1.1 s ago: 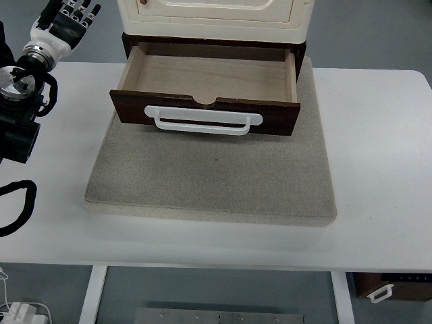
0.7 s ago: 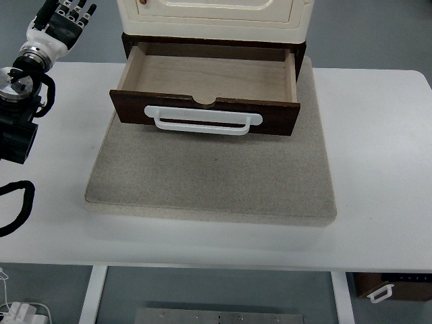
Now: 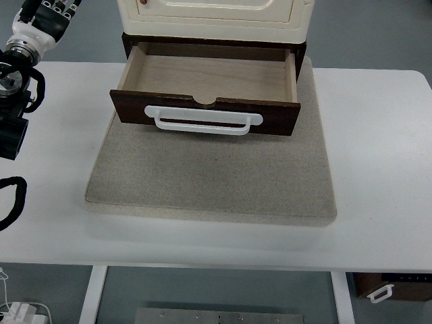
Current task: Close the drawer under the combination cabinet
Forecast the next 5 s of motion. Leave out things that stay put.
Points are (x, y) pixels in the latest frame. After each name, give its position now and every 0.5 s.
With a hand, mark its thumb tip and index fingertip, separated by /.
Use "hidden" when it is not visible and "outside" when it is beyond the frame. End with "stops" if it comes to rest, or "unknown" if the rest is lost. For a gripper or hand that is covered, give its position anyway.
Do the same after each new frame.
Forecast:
black and white robot hand: (34, 0)/(49, 0) outside outside outside outside (316, 24)/(324, 0) (298, 112)/(332, 68) (259, 212)/(316, 155) (223, 221)/(273, 177) (210, 204)/(252, 164) (207, 190)/(245, 150)

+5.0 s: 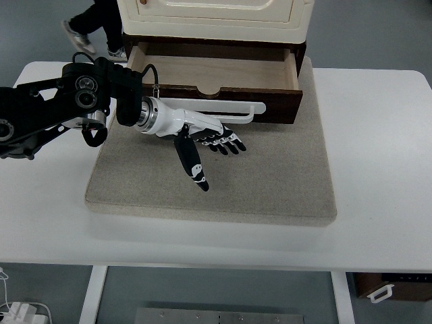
dark wooden drawer with white handle: (209, 84) (211, 73) (212, 68) (213, 64) stops
black and white robot hand: (207, 190)/(245, 150) (203, 158)/(234, 115) (195, 145)/(221, 107) (190, 132)/(215, 93) (193, 128)/(215, 87) (229, 122)/(266, 72) (246, 74)/(289, 9) outside outside outside (43, 1)/(55, 0)

